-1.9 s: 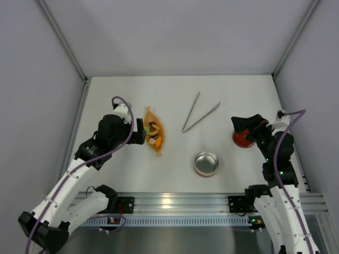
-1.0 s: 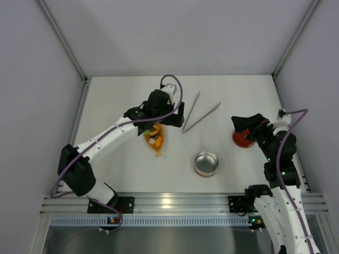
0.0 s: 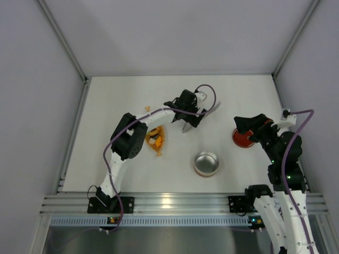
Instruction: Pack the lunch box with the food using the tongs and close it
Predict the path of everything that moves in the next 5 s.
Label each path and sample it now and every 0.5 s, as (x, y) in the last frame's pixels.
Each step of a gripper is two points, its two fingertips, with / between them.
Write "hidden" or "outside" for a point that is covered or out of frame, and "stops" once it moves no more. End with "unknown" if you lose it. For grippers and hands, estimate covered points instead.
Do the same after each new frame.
metal tongs: (200, 113) (200, 113) (200, 113) (199, 114) (196, 113) (187, 113) (167, 126) (151, 137) stops
robot's left gripper: (186, 114)/(198, 123) (186, 117)/(198, 126) (187, 116)/(199, 124) (189, 118)/(198, 124) (186, 113)/(197, 119) (179, 112)/(191, 116) (148, 125)/(161, 127) (140, 140)/(153, 142) (142, 142)/(154, 145) (143, 140)/(154, 142) (144, 141)/(155, 143)
robot's right gripper: (236, 117)/(250, 122) (236, 117)/(250, 122) (236, 117)/(250, 122) (235, 118)/(249, 123) (235, 118)/(248, 123) (234, 118)/(247, 123) (231, 120)/(244, 125) stops

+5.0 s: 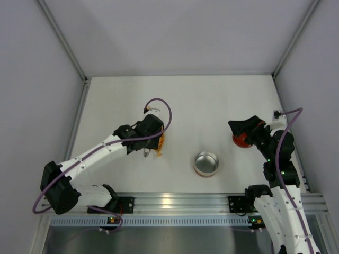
metal tongs: (152, 139) (152, 139) (152, 139) (150, 138) (153, 141) (167, 154) (182, 167) (184, 169) (182, 165) (156, 147) (147, 143)
round orange cracker: hidden hidden hidden hidden (162, 129) (181, 143) (200, 157) (199, 163) stops
robot's left gripper: (145, 141)/(155, 143) (147, 142)/(155, 144) (147, 142)/(154, 143) (144, 139)/(151, 140) (147, 143)/(154, 145) (164, 155)/(170, 159) (177, 169)/(182, 174) (179, 169)/(187, 176) (177, 165)/(186, 172) (148, 142)/(161, 145) (138, 146)/(149, 148)

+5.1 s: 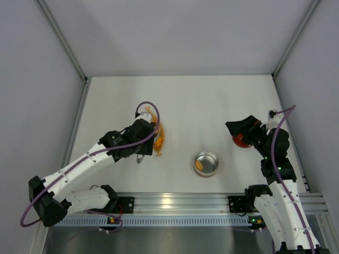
metal tongs: (148, 144) (149, 142) (149, 143) (149, 144) (147, 142) (146, 141) (146, 142) (146, 142) (146, 143) (148, 138) (161, 145)
robot's left gripper: (139, 146)/(150, 148) (141, 146)/(152, 148) (142, 146)/(152, 148) (144, 146)/(152, 148) (142, 144)/(149, 145) (142, 144)/(148, 145) (141, 144)/(148, 145) (141, 146)/(148, 147) (142, 146)/(147, 147) (142, 141)/(147, 142) (157, 145)/(162, 147)

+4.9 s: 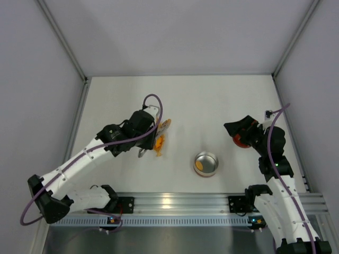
metal tongs: (154, 139) (182, 161) (188, 167) (188, 166) (185, 161) (169, 141) (145, 135) stops
round orange cracker: (166, 123) (203, 149) (208, 156) (208, 158) (210, 162) stops
robot's left gripper: (150, 142)/(155, 143) (176, 162)/(180, 165) (183, 169)/(186, 172) (182, 168)/(188, 174) (182, 165)/(189, 171) (159, 138)/(168, 141) (139, 137)/(148, 138) (139, 140)/(148, 141) stops

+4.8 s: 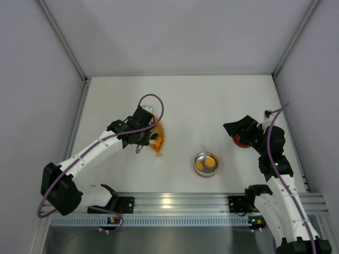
metal tongs: (146, 137) (147, 131) (174, 151) (185, 164) (186, 167) (186, 167) (172, 153) (149, 132) (150, 142) (149, 146) (148, 147)
small brown chocolate piece: hidden (158, 114) (193, 138) (206, 154) (205, 157) (203, 158) stops
robot's left gripper: (142, 140)/(147, 141) (141, 133)/(146, 134) (171, 152)/(175, 155) (182, 167)/(185, 171) (181, 168)/(185, 172) (180, 167)/(186, 173) (174, 159)/(181, 165) (144, 134)/(153, 136) (145, 145)/(154, 148) (143, 149)/(152, 151) (140, 148)/(149, 151)

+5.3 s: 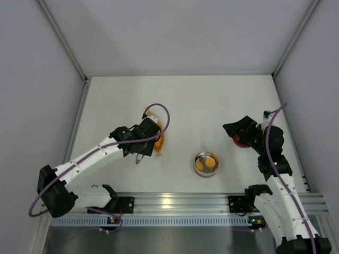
metal tongs: (147, 147) (147, 146) (146, 147) (147, 146) (147, 142) (149, 136) (172, 147) (190, 162) (192, 169) stops
black sandwich cookie: hidden hidden (155, 137) (156, 137) hidden hidden (194, 135) (208, 152) (208, 163) (207, 166) (207, 169)
robot's left gripper: (140, 148)/(148, 151) (140, 148)/(148, 150) (138, 146)/(146, 149) (138, 146)/(145, 148) (140, 147)/(144, 148) (143, 139)/(148, 140) (165, 145)/(170, 147) (185, 163)/(189, 167) (187, 171)/(191, 174) (187, 171)/(193, 175) (186, 167)/(192, 173)

